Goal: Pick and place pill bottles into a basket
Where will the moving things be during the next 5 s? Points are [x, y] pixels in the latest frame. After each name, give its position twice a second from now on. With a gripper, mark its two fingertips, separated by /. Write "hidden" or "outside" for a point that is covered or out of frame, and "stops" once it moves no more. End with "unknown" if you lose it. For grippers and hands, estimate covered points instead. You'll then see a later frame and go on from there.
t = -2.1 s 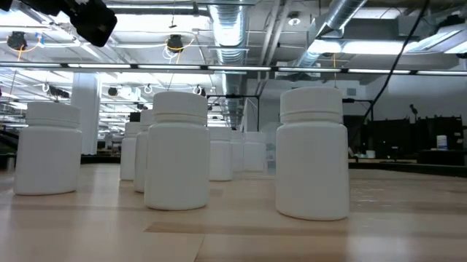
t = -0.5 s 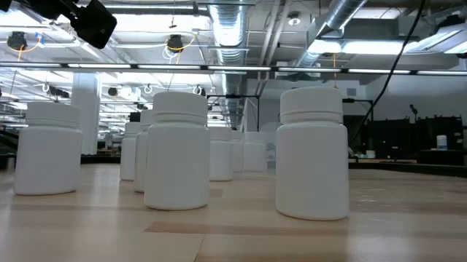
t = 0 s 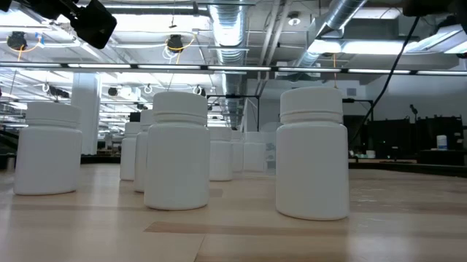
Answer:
robot's right gripper: outside outside outside outside outside outside outside outside outside outside/[458, 136] [450, 128]/[422, 136]

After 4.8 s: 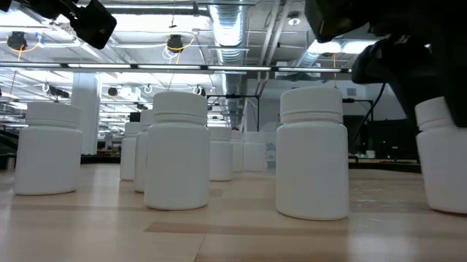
white pill bottle: [451, 155] [435, 143] [379, 118] [331, 98] [295, 92] [273, 117] [258, 151] [259, 160] stops
robot's right gripper: [460, 127]/[426, 138] [431, 121]/[407, 129] [373, 99]/[361, 108] [324, 84]/[319, 91] [288, 78]/[288, 84] [270, 80]/[271, 85] [265, 90]/[265, 94] [271, 88]/[271, 92] [299, 71]/[297, 78] [288, 60]/[286, 69] [297, 71]/[293, 87]

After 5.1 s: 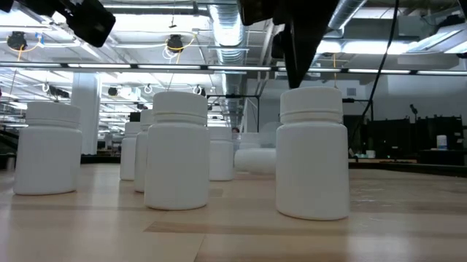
white pill bottle: hidden hidden hidden hidden hidden hidden hidden hidden hidden [290, 102] [282, 92]
robot's right gripper: [302, 73]/[295, 88] [310, 94]/[297, 105] [304, 114]/[291, 121] [302, 116]/[289, 122] [310, 130]/[296, 133] [303, 130]/[290, 133] [299, 130]/[291, 133] [302, 130]/[295, 133] [297, 107]/[291, 112] [287, 75]/[282, 83] [281, 70]/[277, 78]

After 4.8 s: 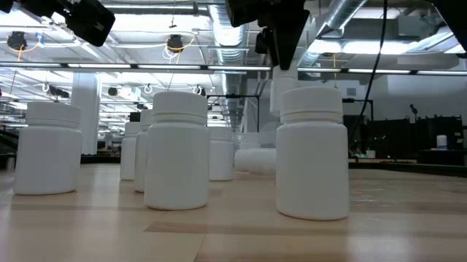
white pill bottle: [285, 90] [277, 95] [274, 109] [270, 124] [267, 137] [266, 142] [264, 147] stops
robot's right gripper: [284, 69]/[280, 77] [277, 76]/[274, 82] [269, 82]/[267, 87] [269, 99]/[267, 103] [263, 123]/[260, 125] [262, 130]/[259, 133] [267, 129]/[262, 132] [249, 78]/[250, 89] [274, 1]/[273, 30] outside/[293, 16] [313, 58]/[307, 72]

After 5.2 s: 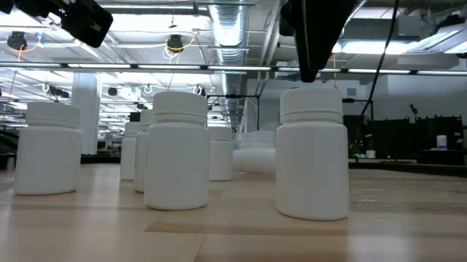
white pill bottle: hidden hidden hidden hidden hidden hidden hidden hidden [273, 106] [266, 101] [260, 96]
robot's right gripper: [315, 70]/[308, 82] [306, 94]/[295, 102] [301, 96]/[287, 103] [323, 113]/[304, 116] [316, 121]/[296, 123] [319, 132]/[299, 132] [312, 132]/[300, 132] [305, 119]/[295, 123] [272, 73]/[267, 80] [259, 69]/[257, 74] [260, 83]/[260, 86]

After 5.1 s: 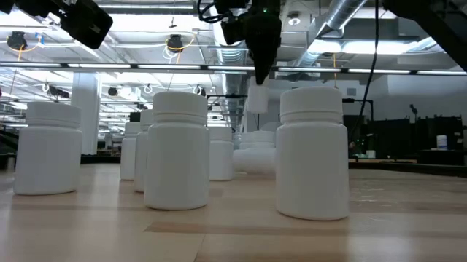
white pill bottle: [258, 95] [259, 86] [261, 78] [263, 70] [264, 63] [266, 60] [286, 84] [290, 94] [282, 96] [285, 108] [286, 115]
robot's right gripper: [260, 83]/[260, 86] [259, 79]/[258, 82] [265, 60]/[266, 65] [266, 68]/[267, 72] [265, 59]/[266, 64] [271, 33]/[271, 40] [289, 72]/[288, 76] [293, 80]/[290, 83] [284, 84]/[283, 87] [290, 97]/[288, 99] [285, 103]/[284, 105]

